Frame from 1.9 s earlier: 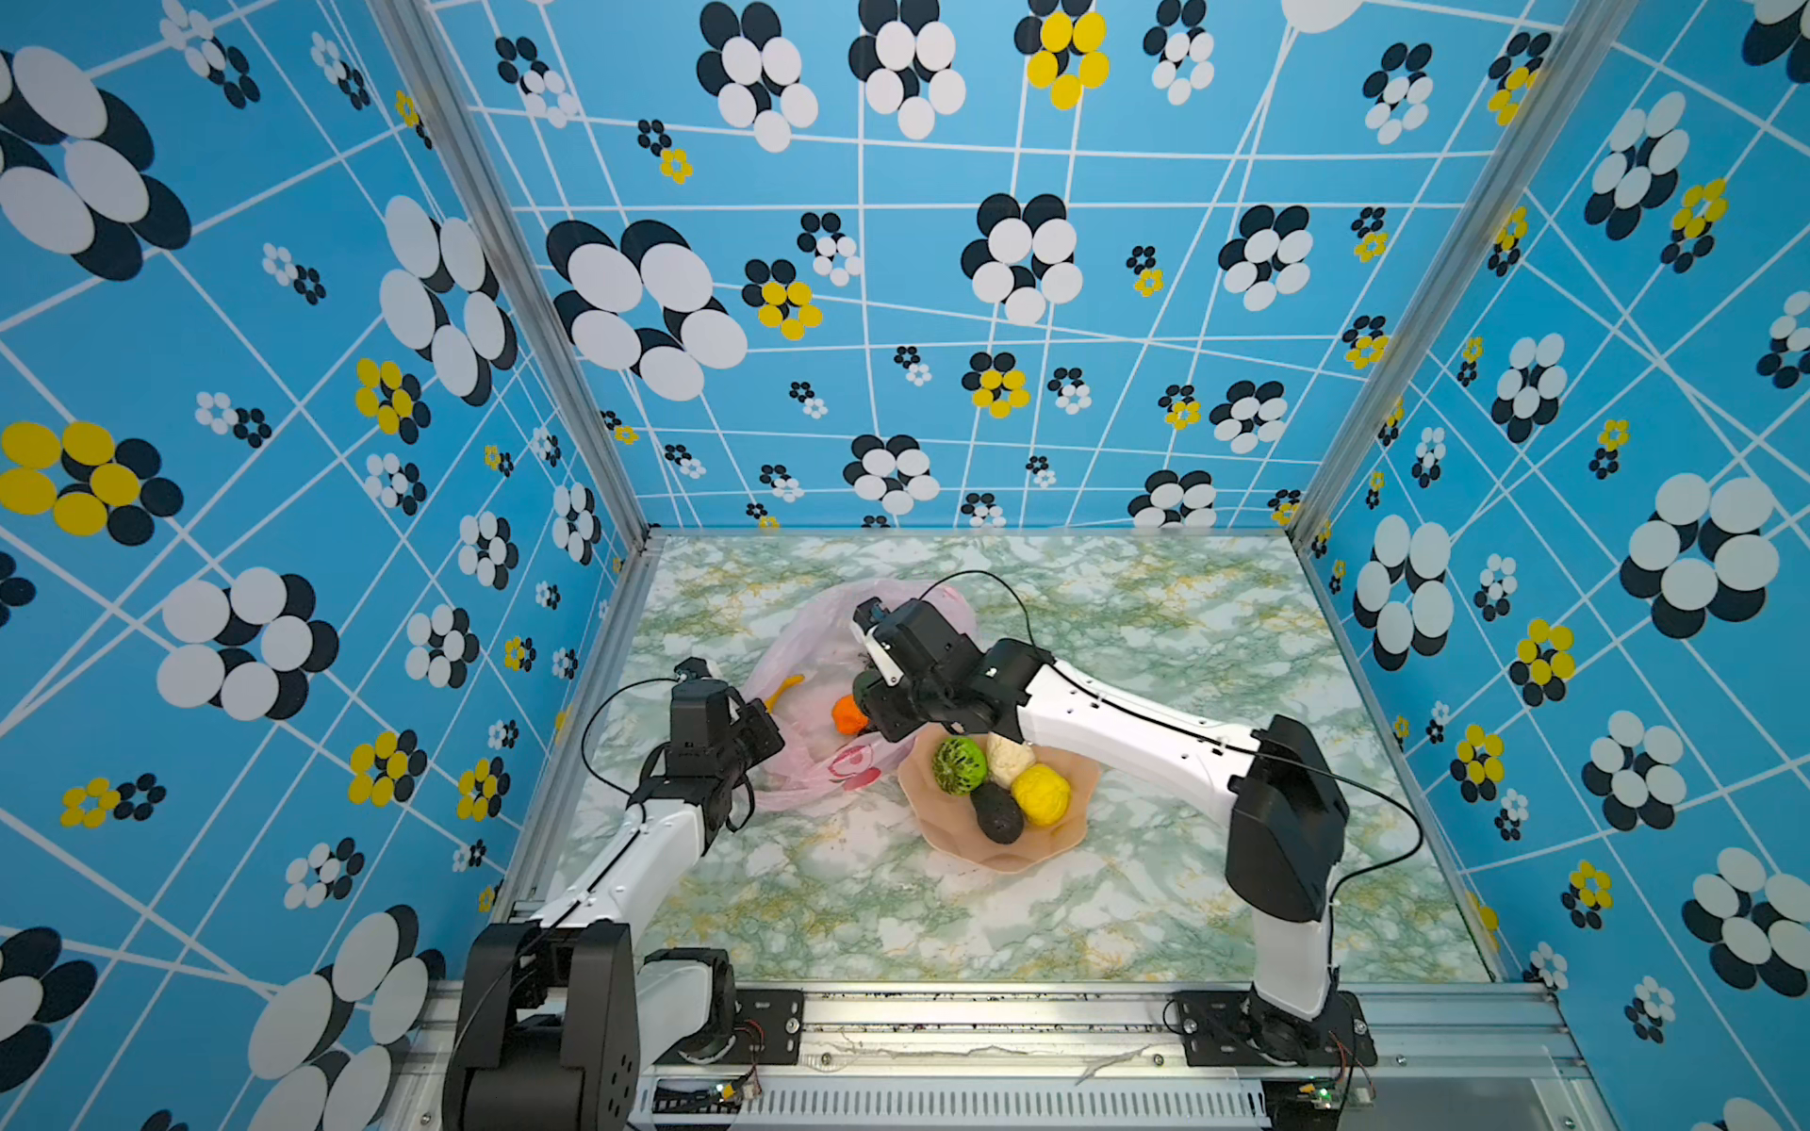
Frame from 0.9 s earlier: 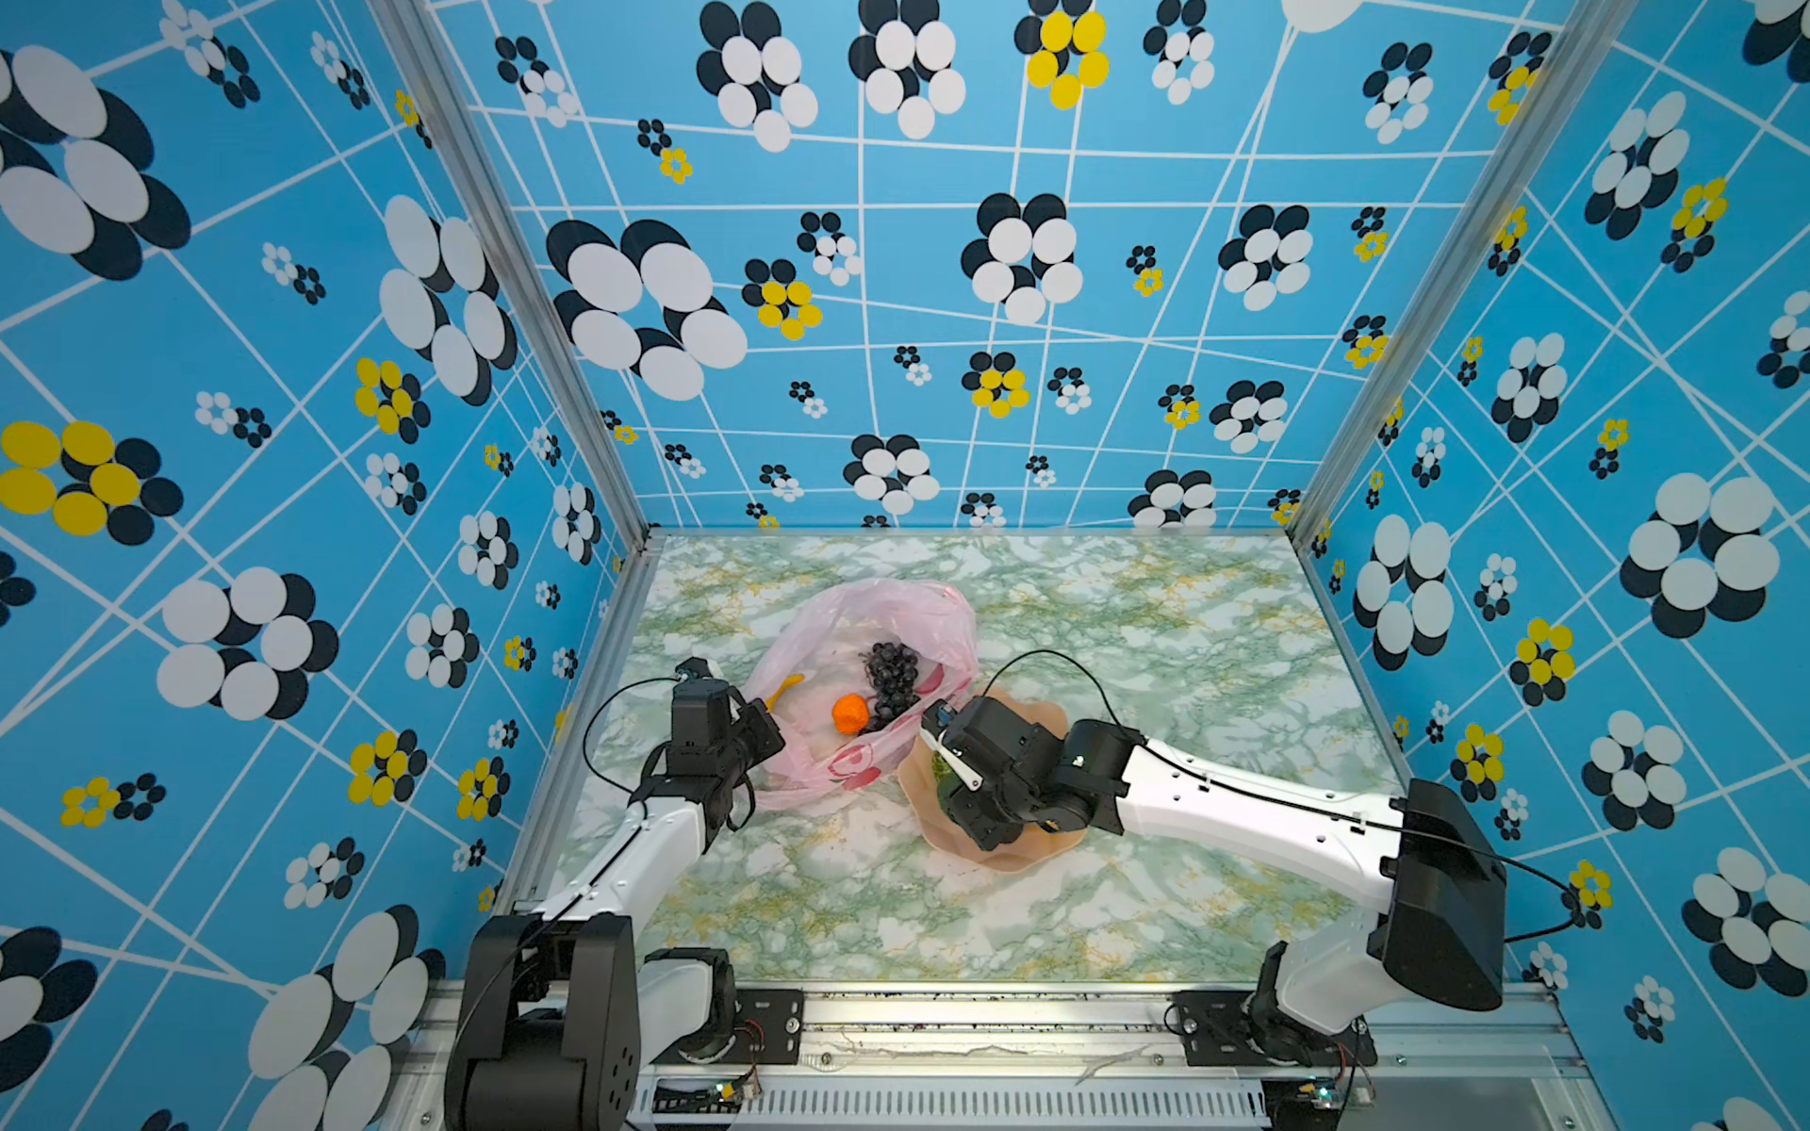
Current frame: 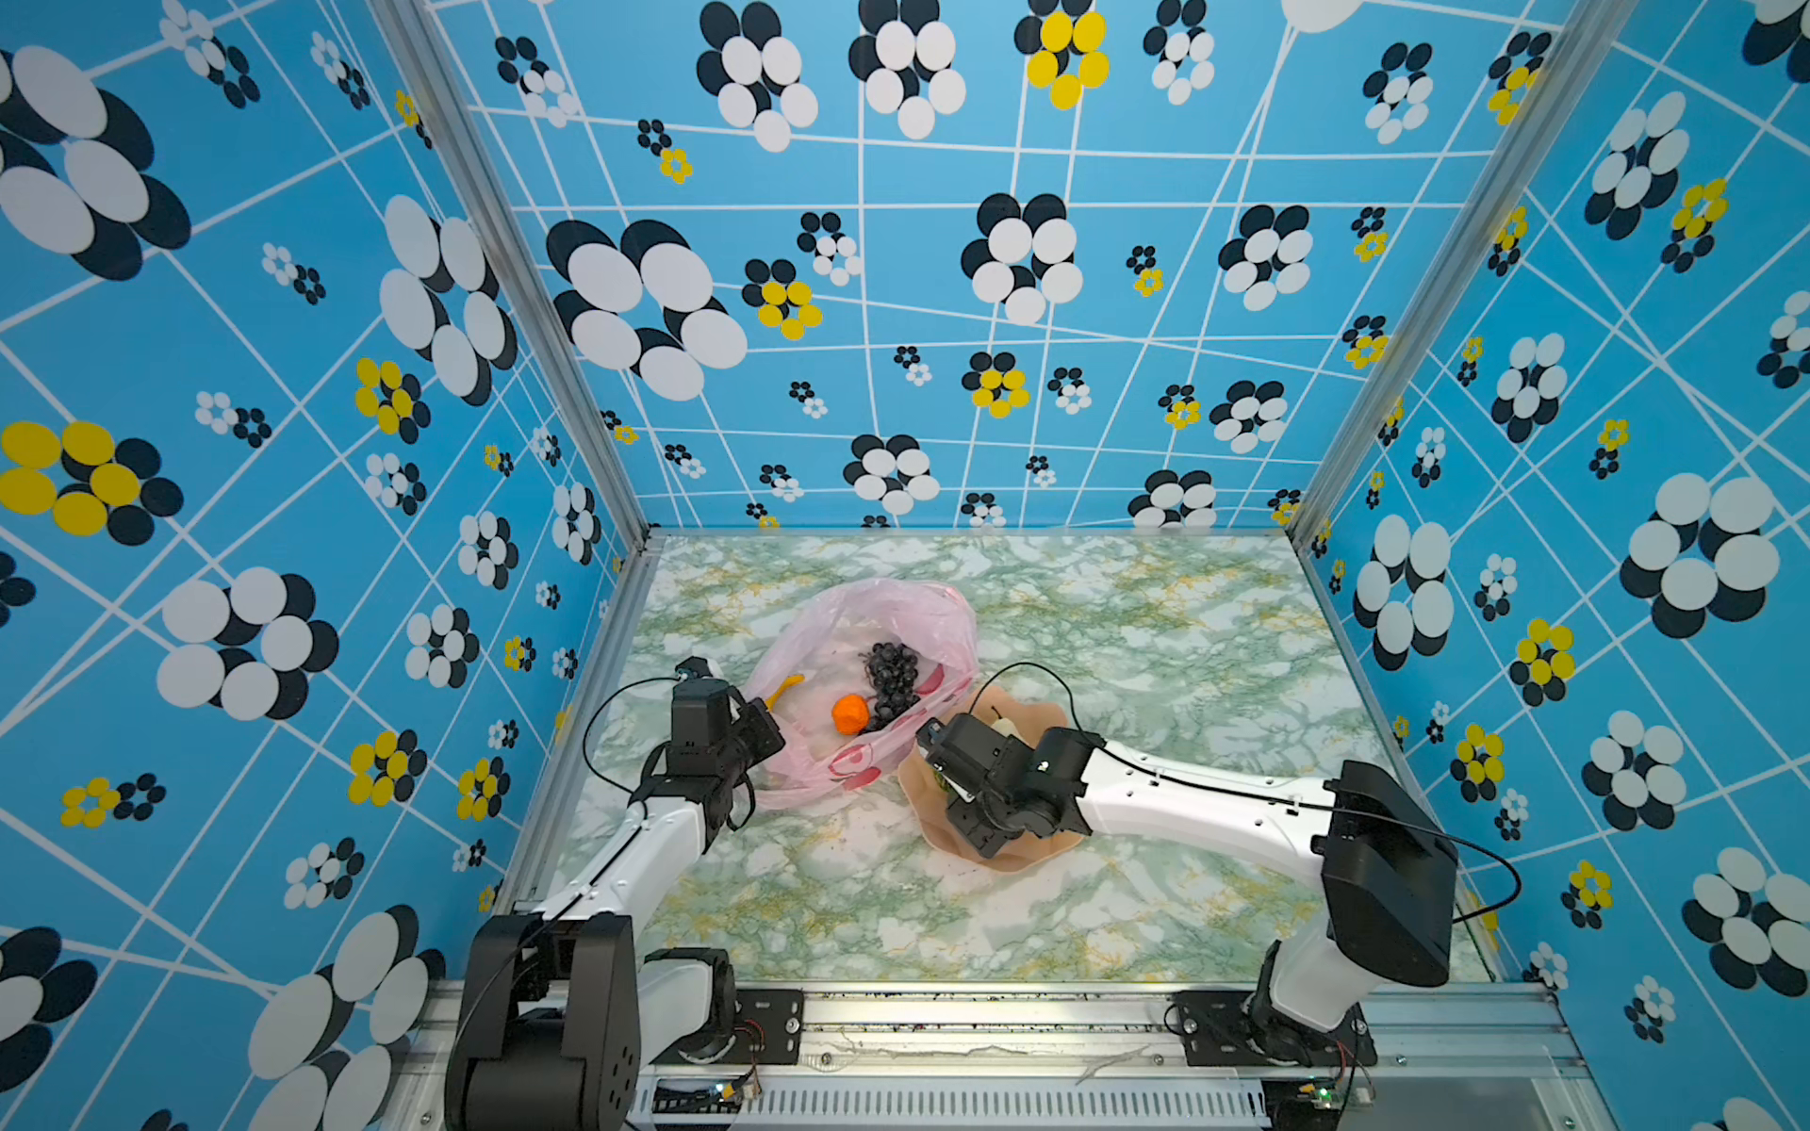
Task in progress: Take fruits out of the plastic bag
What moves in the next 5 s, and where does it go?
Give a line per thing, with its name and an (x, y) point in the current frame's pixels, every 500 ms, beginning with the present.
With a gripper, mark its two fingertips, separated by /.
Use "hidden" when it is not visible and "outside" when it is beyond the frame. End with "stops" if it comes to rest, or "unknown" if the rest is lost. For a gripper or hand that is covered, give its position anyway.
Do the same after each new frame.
left gripper: (769, 727)/(775, 735) (772, 727)/(778, 735) (781, 731)/(787, 739) (790, 734)/(796, 743) (766, 752)/(772, 760) (769, 762)/(775, 771) stops
right gripper: (953, 823)/(981, 789) (950, 826)/(984, 789) (918, 788)/(948, 749) (886, 751)/(912, 709) (822, 727)/(855, 690) (818, 729)/(856, 701) (830, 736)/(870, 714) (833, 741)/(869, 720) (836, 731)/(870, 711) (869, 736)/(902, 716) (947, 775)/(978, 752)

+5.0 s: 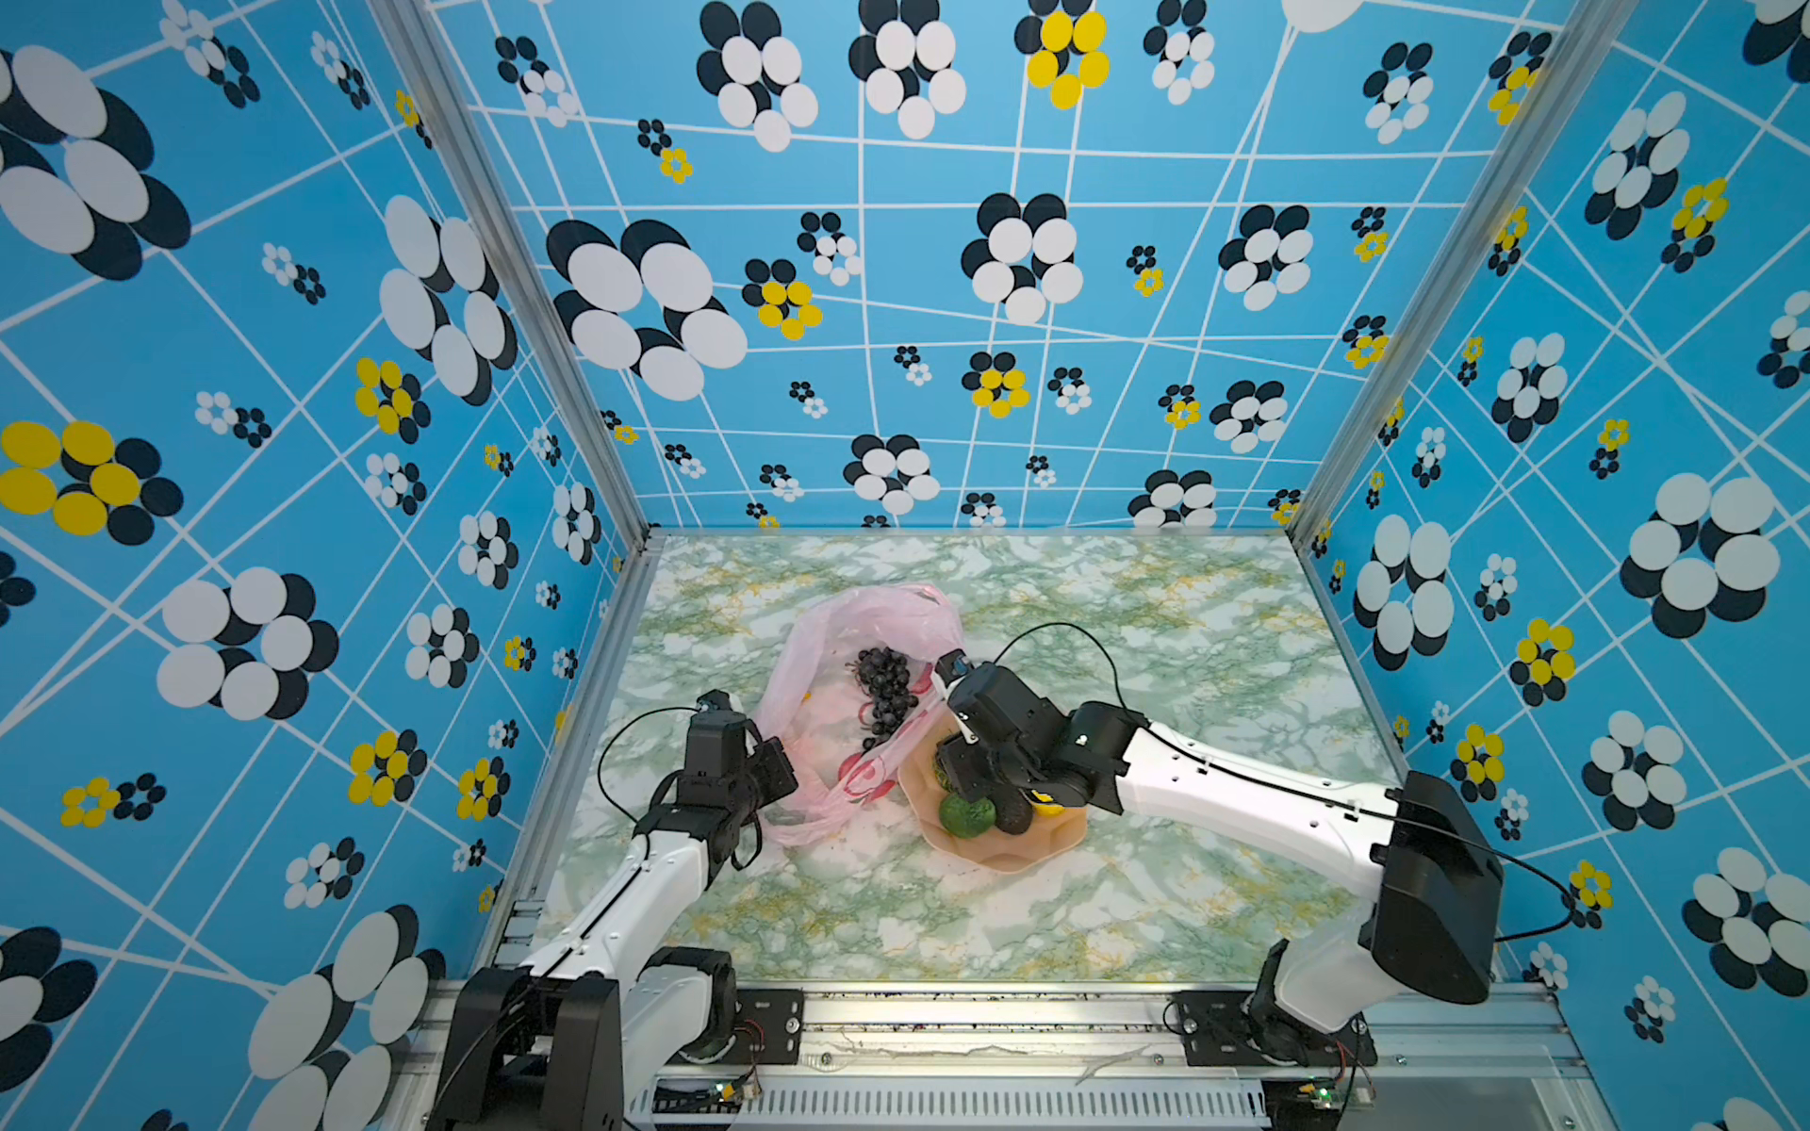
left gripper: (781, 763)/(786, 772) (781, 763)/(786, 772) (781, 763)/(786, 772) (781, 763)/(786, 772) (778, 762)/(783, 771) (762, 760)/(768, 769) (742, 770)/(748, 779) stops
right gripper: (947, 775)/(978, 752) (978, 795)/(1007, 769) (981, 791)/(1010, 766) (981, 789)/(1010, 763) (969, 784)/(1002, 752) (908, 748)/(938, 714) (807, 732)/(835, 698) (773, 748)/(801, 714) (760, 758)/(787, 726) (764, 755)/(787, 726) (773, 746)/(793, 720)

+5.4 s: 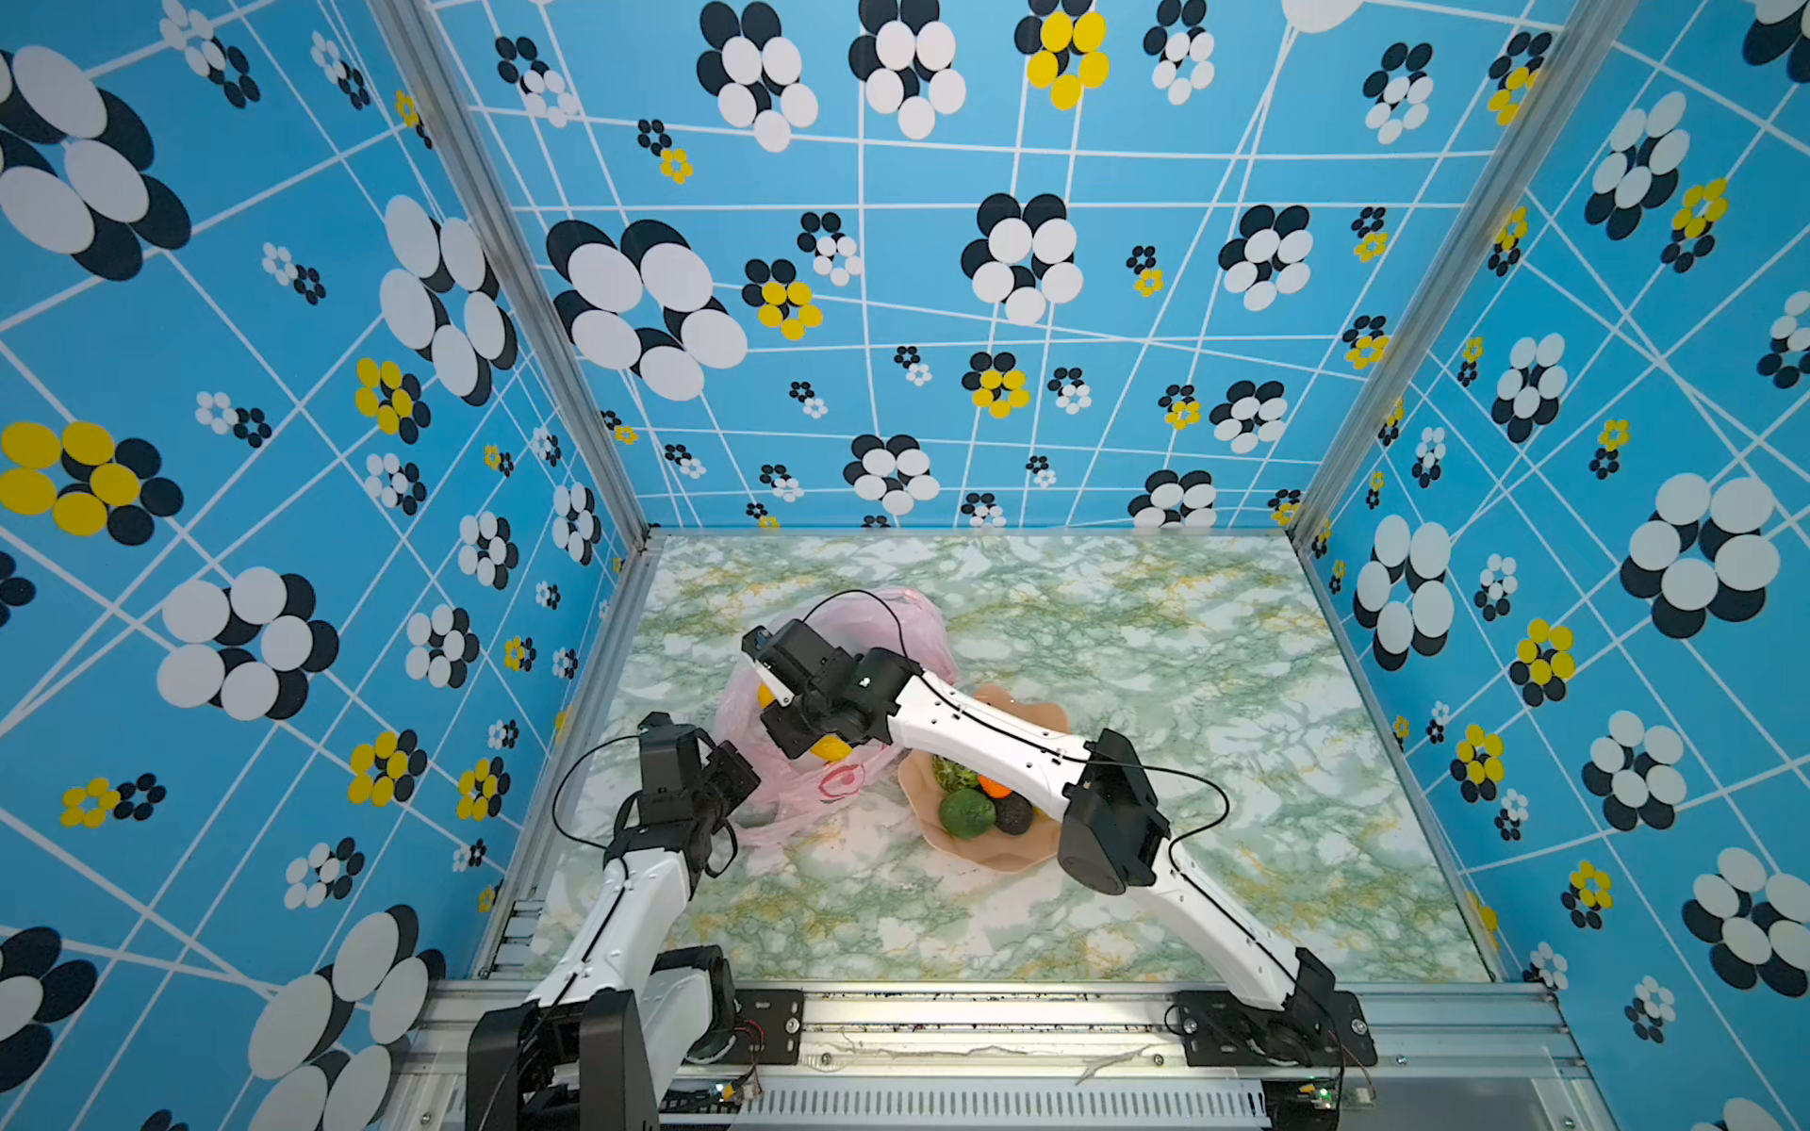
yellow banana: (797, 732) (820, 718) (863, 741) (940, 782) (987, 830) stops
right gripper: (781, 738)/(797, 715) (797, 727)/(814, 704) (843, 749)/(860, 724) (930, 793)/(946, 768) (979, 842)/(991, 817) (984, 857)/(995, 832) (984, 860)/(995, 834) (985, 859)/(996, 832) (988, 857)/(1002, 820) (987, 852)/(1002, 813) (921, 793)/(946, 759)

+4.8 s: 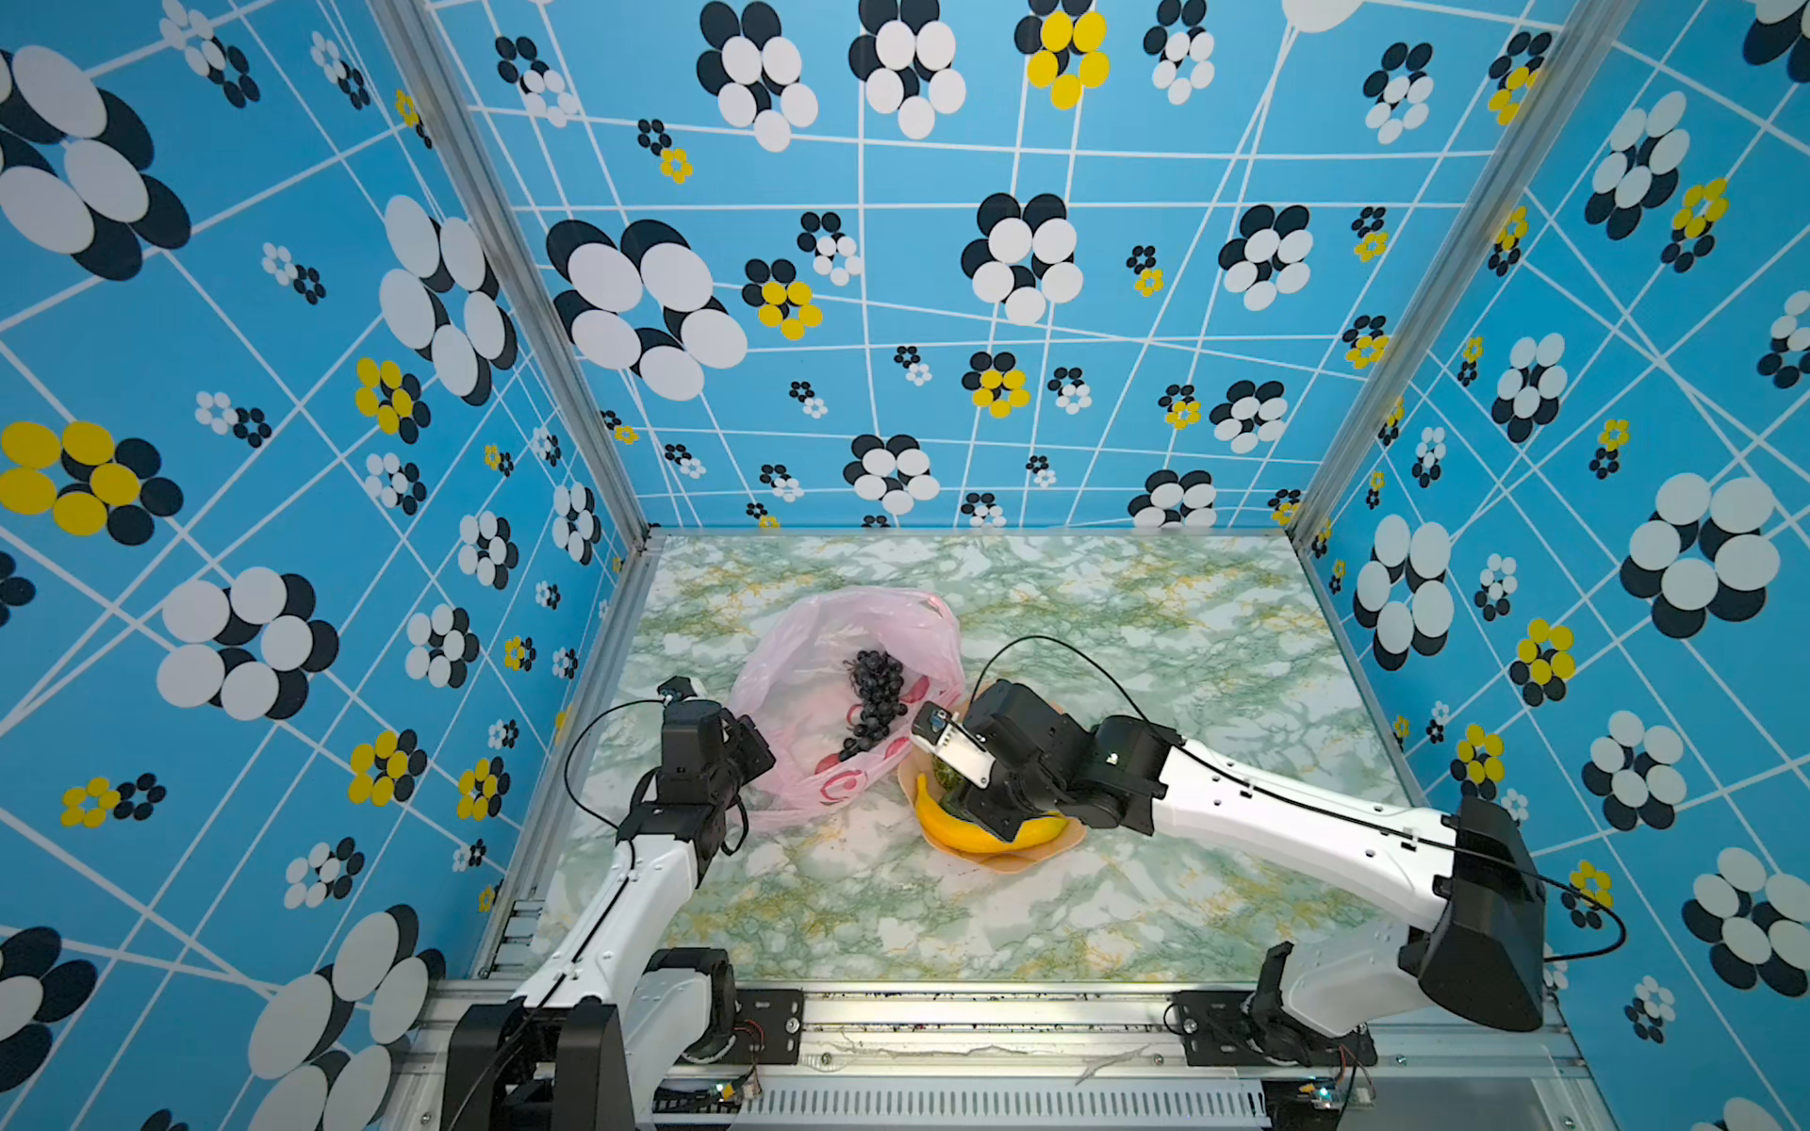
dark grape bunch: (874, 696) (862, 707) (857, 717) (857, 724) (855, 726) (848, 724) (841, 720) (840, 713) (849, 700) (857, 687) (966, 688)
right gripper: (961, 820)/(981, 783) (861, 752)/(893, 721) (818, 720)/(857, 695) (823, 719)/(866, 699) (825, 725)/(868, 706) (825, 724)/(861, 705) (824, 720)/(851, 703) (827, 713)/(849, 696) (838, 702)/(857, 683) (849, 690)/(866, 670) (957, 691)/(974, 671)

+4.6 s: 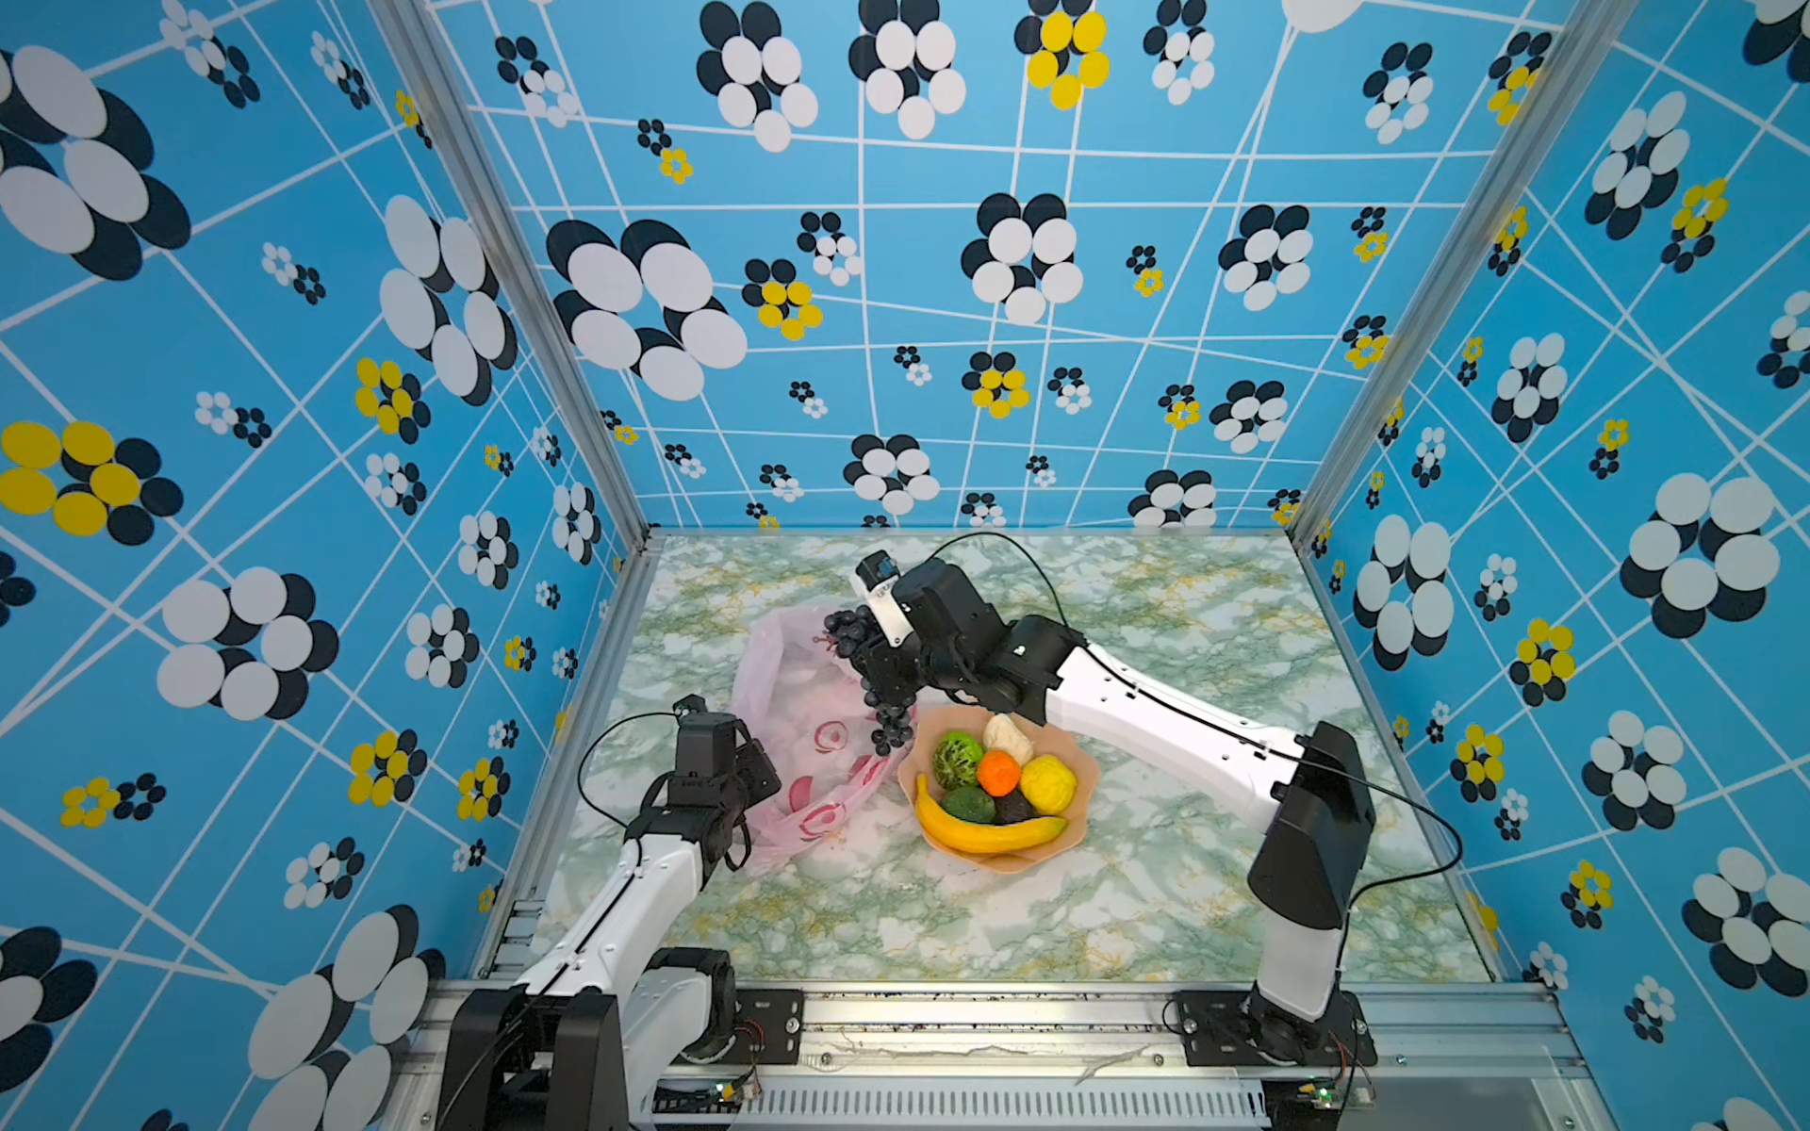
pink plastic bag: (823, 727) (823, 727) (823, 727) (823, 727) (823, 727) (823, 727) (823, 727) (823, 727) (823, 727) (829, 718) (906, 651)
dark grape bunch: (874, 673) (988, 692) (1063, 727) (1060, 735) (1049, 735) stops
left gripper: (766, 769)/(772, 778) (766, 769)/(772, 778) (766, 769)/(772, 778) (766, 769)/(772, 778) (766, 769)/(772, 778) (766, 769)/(772, 778) (766, 769)/(772, 778) (766, 769)/(772, 778) (766, 769)/(772, 778) (769, 758)/(775, 766) (842, 646)/(847, 655)
right gripper: (865, 676)/(882, 656) (980, 695)/(997, 675) (1055, 729)/(1072, 710) (1051, 735)/(1068, 715) (1040, 732)/(1058, 712) (1036, 730)/(1058, 708) (1037, 729)/(1062, 705) (1040, 729)/(1068, 702) (1043, 729)/(1072, 701) (1044, 721)/(1072, 690) (1096, 763)/(1081, 712)

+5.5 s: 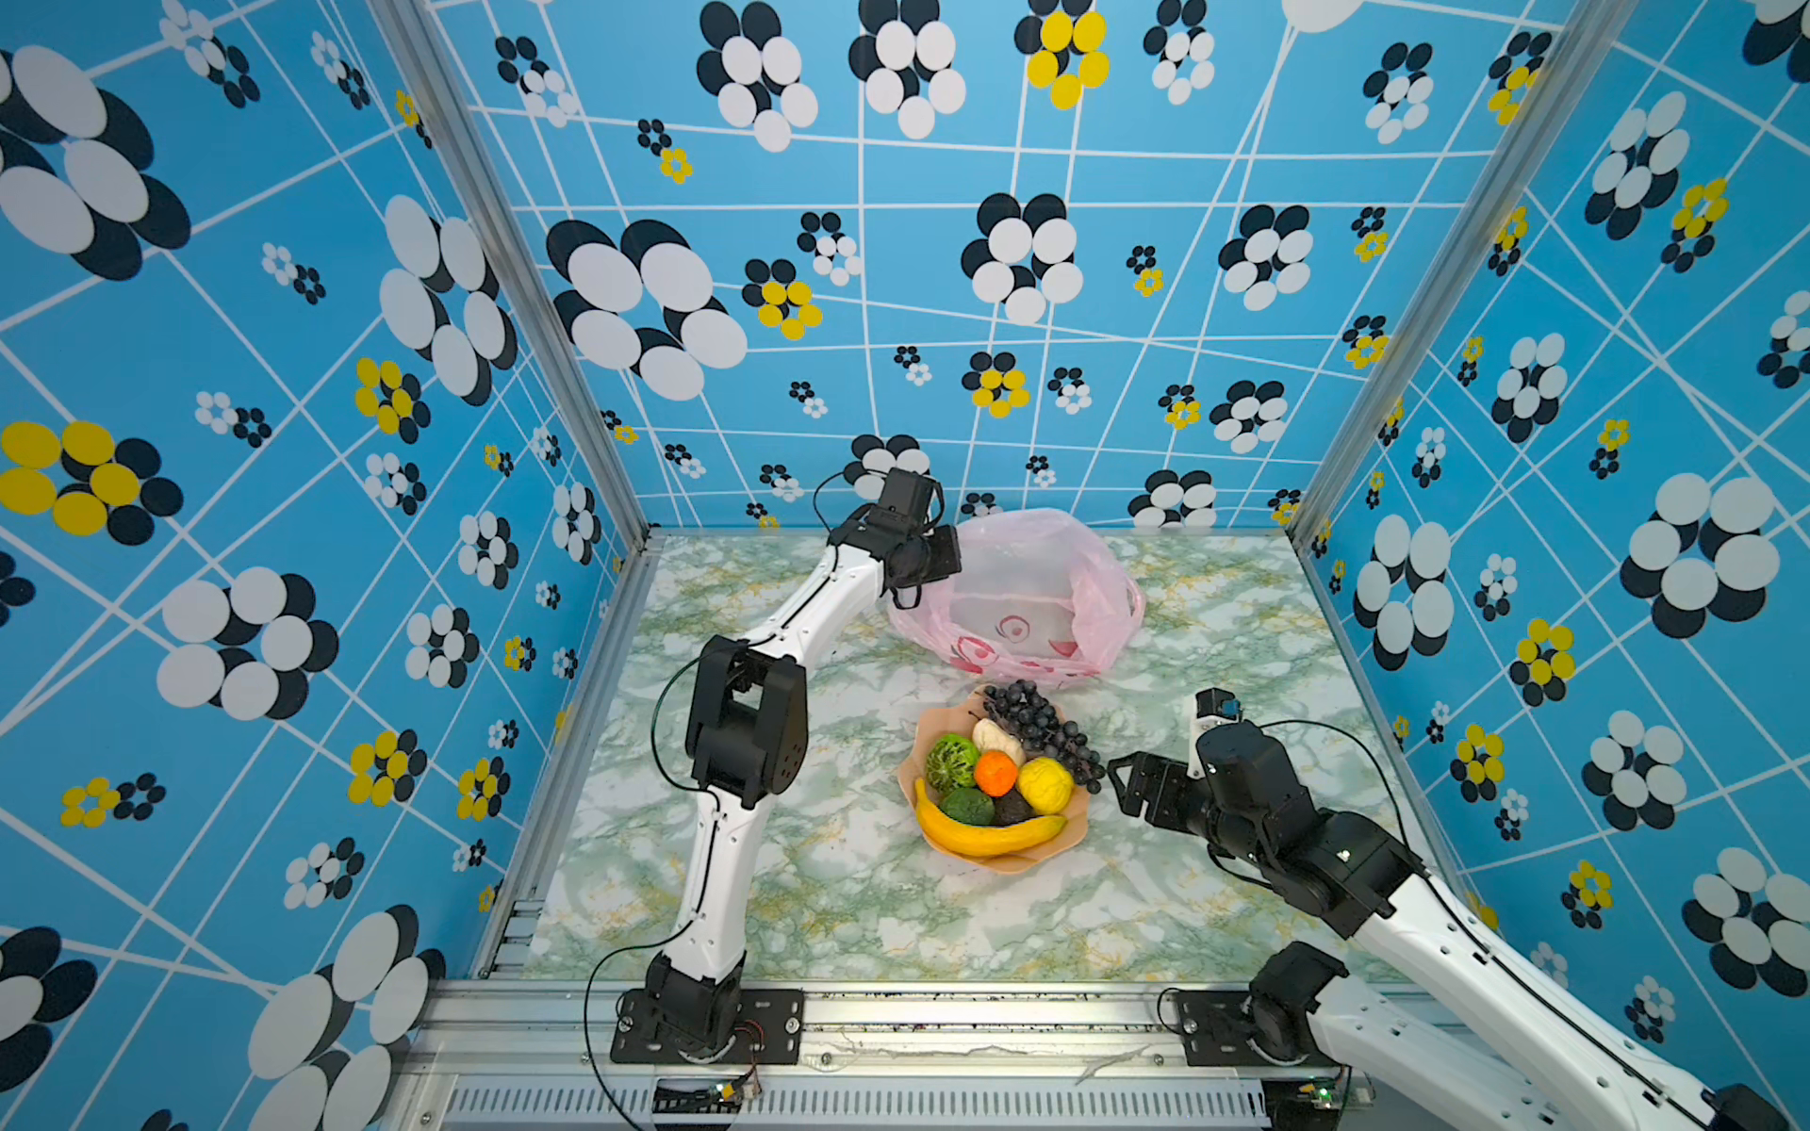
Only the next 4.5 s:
green avocado: (967, 806) (967, 806) (967, 806) (964, 803) (959, 793) (954, 774) stops
small orange: (995, 772) (995, 772) (995, 772) (994, 770) (989, 761) (980, 741) stops
yellow banana: (987, 831) (987, 831) (987, 831) (984, 830) (978, 820) (968, 800) stops
dark grape bunch: (1044, 729) (1044, 729) (1044, 729) (1042, 728) (1036, 719) (1023, 698) stops
peach scalloped bowl: (995, 783) (995, 783) (995, 783) (992, 780) (986, 769) (977, 749) stops
yellow lemon: (1046, 786) (1046, 786) (1046, 786) (1043, 783) (1037, 772) (1028, 749) stops
black avocado: (1013, 806) (1013, 806) (1013, 806) (1009, 803) (1003, 792) (994, 772) stops
left gripper: (956, 546)/(959, 557) (958, 537)/(959, 572) (913, 554)/(920, 603) (851, 624)/(864, 675) (814, 675)/(831, 725) (812, 681)/(829, 729) (807, 681)/(824, 729) (806, 677)/(823, 725) (744, 688)/(804, 706) (687, 698)/(786, 690)
right gripper: (1123, 811)/(1112, 761) (1076, 848)/(1065, 805) (1050, 860)/(1036, 820) (1022, 847)/(1011, 809) (1004, 826)/(994, 791) (1004, 798)/(990, 767) (1009, 804)/(992, 768) (1048, 837)/(1027, 798) (1117, 778)/(1165, 762) (1174, 718)/(1287, 724)

